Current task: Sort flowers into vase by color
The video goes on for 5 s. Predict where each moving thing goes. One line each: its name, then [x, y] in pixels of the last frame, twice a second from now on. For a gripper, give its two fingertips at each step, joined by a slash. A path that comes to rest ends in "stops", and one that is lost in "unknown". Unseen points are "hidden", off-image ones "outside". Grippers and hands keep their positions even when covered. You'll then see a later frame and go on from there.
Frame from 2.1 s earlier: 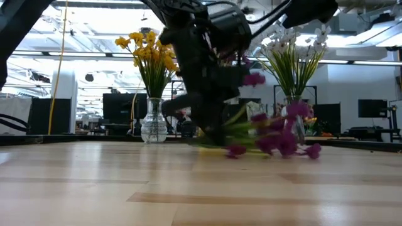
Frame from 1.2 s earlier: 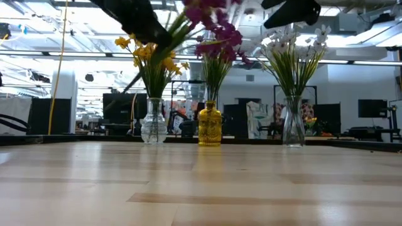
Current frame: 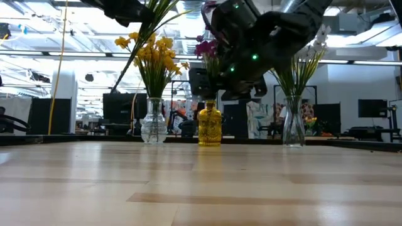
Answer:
purple flower bunch: [158, 13] [158, 12] [158, 12] [158, 11] [158, 11] [158, 11] [158, 11] [158, 9] [160, 1] [161, 1] [171, 11]
purple flower bunch: [217, 71] [217, 71] [217, 71] [217, 71] [217, 71] [217, 71] [217, 71] [214, 70] [208, 68] [205, 67] [205, 67]
yellow glass vase: [210, 125] [210, 125] [210, 125] [210, 125] [210, 125] [211, 125] [211, 125] [208, 125] [204, 124] stops
robot's left gripper: [158, 20]/[158, 20] [159, 19]/[159, 19] [159, 19]/[159, 19] [160, 17]/[160, 17] [160, 17]/[160, 17] [160, 17]/[160, 17] [160, 17]/[160, 17] [160, 16]/[160, 16] outside outside [173, 10]/[173, 10]
robot's right gripper: [203, 97]/[222, 98] [205, 100]/[222, 102] [205, 101]/[222, 103] [203, 104]/[219, 107] [202, 105]/[218, 109] [202, 105]/[218, 109] [204, 105]/[215, 108] [200, 105]/[211, 108] [195, 104]/[206, 107] stops

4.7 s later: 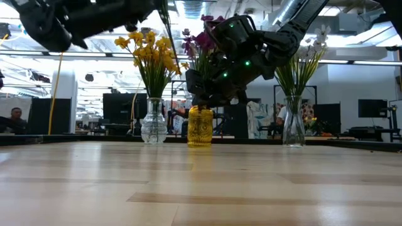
purple flower bunch: [163, 5] [176, 14] [180, 16] [182, 23] [186, 36] [188, 52] [188, 64] [190, 63] [196, 67] [198, 68] [198, 69]
robot's left gripper: outside [180, 13]/[180, 13] [183, 12]/[183, 12] [185, 18]/[185, 18] [188, 26]/[188, 26] [191, 60]/[191, 60] [188, 72]/[189, 72] [186, 72]/[191, 70] [175, 64]/[179, 62] [164, 55]/[166, 51] [150, 50]/[150, 45]
robot's right gripper: [193, 104]/[203, 107] [194, 105]/[203, 107] [191, 105]/[200, 108] [188, 105]/[197, 108] [187, 105]/[196, 108] [186, 105]/[195, 108] [186, 104]/[195, 106] [189, 103]/[198, 105] [195, 104]/[204, 106] [198, 105]/[208, 107] [198, 106]/[210, 107]

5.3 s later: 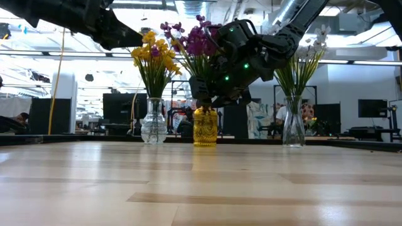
robot's left gripper: [143, 44]/[143, 39] [138, 43]/[137, 38] [134, 38]/[133, 33] [114, 30]/[111, 22] [116, 38]/[116, 38] [116, 45]/[116, 45] [106, 41]/[106, 41] [106, 59]/[106, 59] stops
robot's right gripper: [197, 105]/[211, 107] [205, 98]/[219, 102] [213, 73]/[225, 80] [255, 13]/[258, 23] [290, 24]/[290, 24] [299, 55]/[299, 55] [313, 66]/[312, 67] [316, 65]/[316, 66] [315, 68]/[314, 68] [312, 70]/[311, 71] [311, 70]/[311, 71]

